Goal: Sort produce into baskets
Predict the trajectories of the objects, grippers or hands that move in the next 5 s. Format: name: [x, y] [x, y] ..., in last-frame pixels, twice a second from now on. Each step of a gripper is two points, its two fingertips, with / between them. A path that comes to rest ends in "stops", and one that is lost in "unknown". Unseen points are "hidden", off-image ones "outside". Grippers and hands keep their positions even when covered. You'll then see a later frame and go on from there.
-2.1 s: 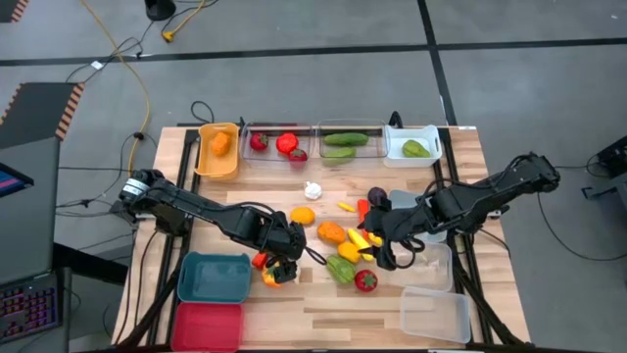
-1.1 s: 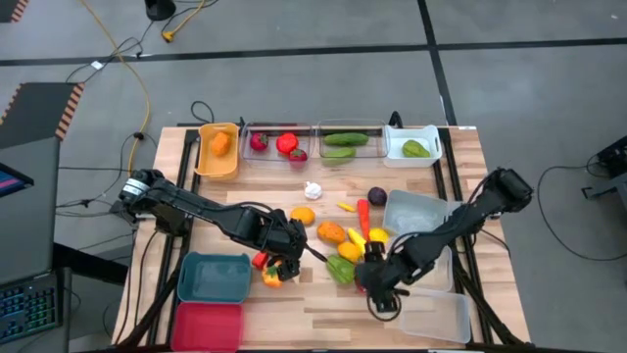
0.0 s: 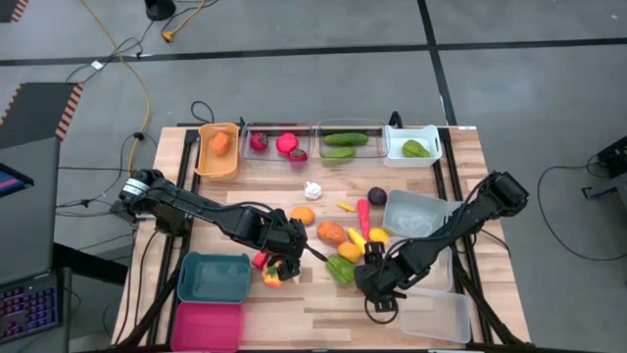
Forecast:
red tomato: hidden hidden hidden [321, 222] [310, 199] [302, 172] [294, 146] [295, 141] stops
robot's left gripper: [292, 237]/[299, 261] [292, 237]/[299, 261] [292, 238]/[299, 261] [295, 228]/[300, 253] [270, 192]/[277, 218] [268, 183]/[274, 210] [272, 181]/[280, 208] [271, 181]/[279, 207] [275, 177]/[283, 205] [309, 176]/[315, 204] [330, 197]/[332, 221]
robot's right gripper: [367, 293]/[364, 271] [369, 296]/[365, 274] [367, 291]/[364, 273] [342, 261]/[341, 241] [299, 179]/[304, 162] [291, 142]/[299, 128] [289, 145]/[298, 132] [288, 147]/[299, 130] [293, 148]/[305, 126] [349, 150]/[358, 123] [384, 178]/[392, 151]

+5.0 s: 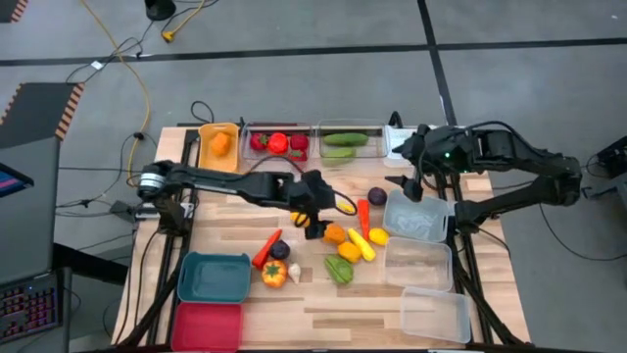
bumpy orange fruit: [331, 232] [331, 232] [331, 232] [324, 219] [296, 175] [250, 140] [226, 135] hidden hidden [219, 146] [219, 146]
bumpy orange fruit: [220, 143] [220, 143] [220, 143] [220, 143] [220, 143] [220, 143] [219, 144] [213, 148] [211, 155] [211, 164] [213, 164]
robot's left gripper: [330, 197]/[332, 221] [333, 216]/[333, 238] [332, 222]/[332, 240] [330, 218]/[330, 234] [294, 165]/[297, 182] [239, 133]/[249, 148] [212, 138]/[224, 150] [210, 143]/[223, 155] [211, 141]/[225, 155] stops
robot's right gripper: [384, 178]/[392, 151] [382, 197]/[387, 171] [380, 205]/[385, 179] [376, 211]/[383, 188] [367, 211]/[374, 187] [363, 216]/[369, 192] [359, 225]/[364, 201] [355, 229]/[359, 205] [350, 233]/[355, 210] [349, 258]/[352, 235] [340, 275]/[345, 253]

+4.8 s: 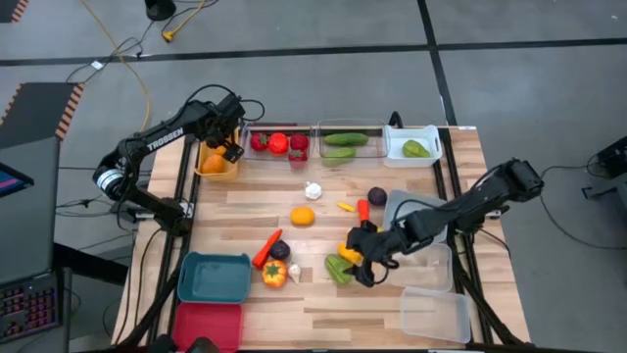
green chayote: [340, 269] [340, 269] hidden hidden hidden [346, 237] [371, 169] hidden hidden hidden [398, 143]
robot's right gripper: [343, 272]/[346, 249] [337, 274]/[346, 253] [335, 279]/[345, 256] [337, 283]/[346, 260] [338, 282]/[346, 263] [347, 258]/[353, 237] [376, 173]/[390, 156] [400, 139]/[416, 126] [403, 143]/[420, 130] stops

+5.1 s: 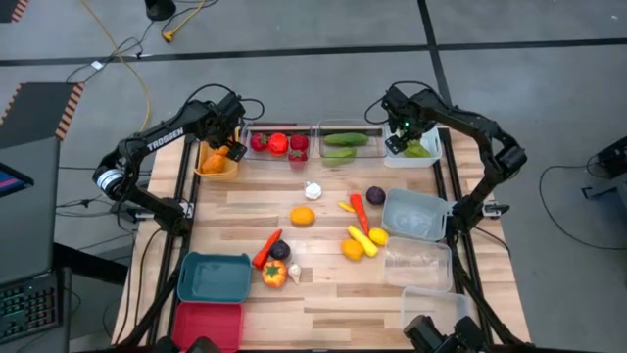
robot's left gripper: [215, 141]/[232, 153] [215, 141]/[232, 153] [225, 124]/[242, 136] [264, 143]/[276, 161] [296, 180]/[303, 203] [306, 202]/[311, 225] [302, 201]/[308, 223] [298, 204]/[304, 225] [300, 209]/[303, 220] [299, 217]/[302, 228] [273, 225]/[275, 238]
robot's right gripper: [404, 146]/[420, 134] [404, 147]/[422, 134] [404, 136]/[422, 123] [406, 133]/[426, 120] [390, 169]/[405, 152] [373, 197]/[382, 175] [369, 216]/[374, 191] [366, 226]/[370, 201] stops

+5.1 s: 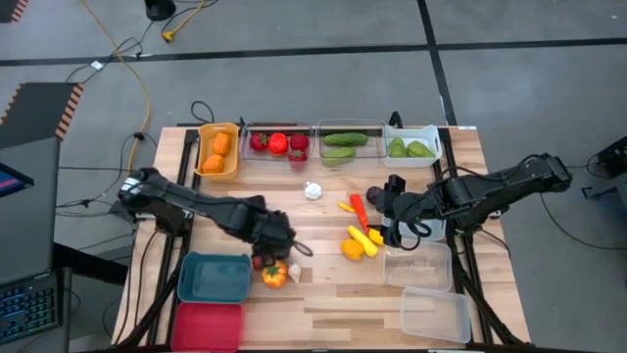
yellow-orange mango: [352, 249] [352, 249] [352, 249] [352, 249] [352, 249] [352, 249] [347, 249] [343, 249] [334, 250] [310, 256] [309, 257]
robot's left gripper: [266, 229]/[268, 242] [234, 253]/[236, 266] [223, 259]/[228, 274] [220, 259]/[227, 279] [229, 265]/[235, 285] [233, 263]/[240, 283] [237, 263]/[244, 284] [243, 257]/[250, 278] [283, 252]/[286, 274] [301, 246]/[302, 268] [305, 249]/[305, 267]
robot's right gripper: [366, 226]/[370, 201] [366, 226]/[369, 201] [366, 226]/[369, 201] [365, 228]/[368, 202] [353, 256]/[352, 231] [347, 260]/[350, 236] [349, 261]/[352, 240] [350, 258]/[352, 243] [332, 262]/[334, 246] [309, 267]/[308, 249] [307, 267]/[305, 249]

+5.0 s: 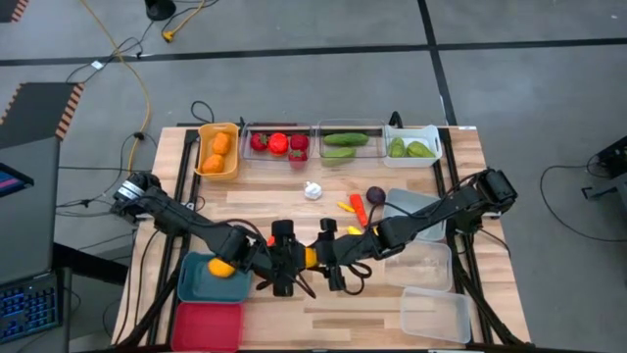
yellow-orange mango: [309, 257] [310, 257] [309, 257] [303, 265] [276, 288] hidden hidden [220, 286] stops
robot's left gripper: [305, 249]/[305, 267] [305, 249]/[306, 262] [305, 249]/[306, 262] [301, 257]/[301, 270] [272, 285]/[272, 297] [230, 270]/[233, 283] [223, 263]/[227, 277] [223, 259]/[229, 277] [225, 258]/[231, 276] stops
robot's right gripper: [307, 267]/[305, 249] [307, 267]/[306, 248] [307, 267]/[306, 247] [309, 270]/[307, 245] [323, 265]/[322, 240] [323, 262]/[322, 238] [323, 262]/[322, 238] [323, 262]/[322, 238] [311, 276]/[311, 252] [299, 282]/[299, 259] [293, 283]/[294, 260]

